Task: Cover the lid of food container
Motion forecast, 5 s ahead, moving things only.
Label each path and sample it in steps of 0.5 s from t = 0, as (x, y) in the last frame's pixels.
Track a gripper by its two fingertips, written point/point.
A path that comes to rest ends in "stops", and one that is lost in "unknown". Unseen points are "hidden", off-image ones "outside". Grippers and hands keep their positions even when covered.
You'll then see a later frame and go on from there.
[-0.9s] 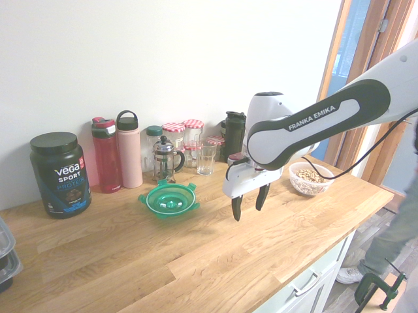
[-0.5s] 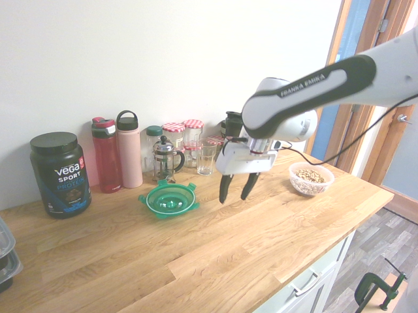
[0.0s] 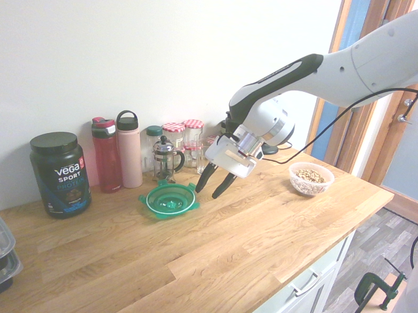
green plastic lid: (170, 200) (170, 200) (170, 200) (169, 200) (168, 200) (167, 201) (186, 187) (216, 165) (267, 145) (302, 132) (332, 133)
robot gripper: (197, 192)/(214, 198) (191, 187)/(207, 196) (182, 191)/(199, 199) (176, 194)/(193, 201) (176, 198)/(190, 202) (180, 200)/(187, 202) (199, 183)/(207, 184) (227, 156)/(238, 157) (273, 132)/(277, 129) (303, 119)/(307, 116) (326, 124)/(328, 120)

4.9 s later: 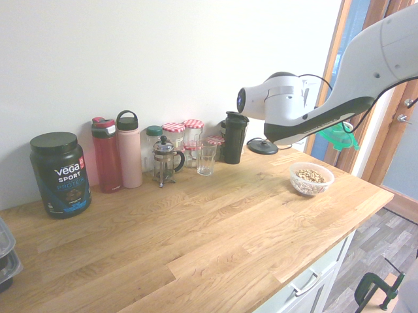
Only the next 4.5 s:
green plastic lid: (333, 131) (327, 142) (321, 153) (322, 156) (320, 155) (318, 157) (315, 159) (312, 165) (310, 173) (310, 173)
robot gripper: (327, 123)/(329, 119) (320, 134)/(323, 130) (313, 146)/(316, 142) (313, 150)/(316, 147) (312, 149)/(314, 145) (310, 152)/(312, 147) (307, 159)/(314, 145) (300, 166)/(314, 141) (290, 175)/(307, 152) (271, 192)/(293, 175)

